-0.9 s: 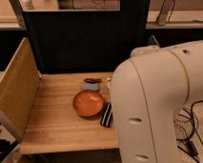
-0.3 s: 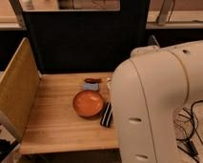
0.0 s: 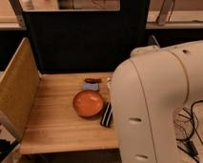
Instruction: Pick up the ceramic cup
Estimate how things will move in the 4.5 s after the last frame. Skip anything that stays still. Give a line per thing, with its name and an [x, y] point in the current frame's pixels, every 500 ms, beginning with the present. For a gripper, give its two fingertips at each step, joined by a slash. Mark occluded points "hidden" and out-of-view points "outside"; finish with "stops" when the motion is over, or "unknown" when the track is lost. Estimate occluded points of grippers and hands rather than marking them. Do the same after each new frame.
robot gripper: [126, 79]/[141, 83] [126, 79]/[141, 83] [126, 79]/[141, 83] [122, 82]/[137, 86] [120, 88]/[134, 92] [121, 92]/[133, 96] [123, 95]/[130, 97] [125, 95]/[128, 97] [127, 89]/[130, 90] [130, 79]/[133, 81]

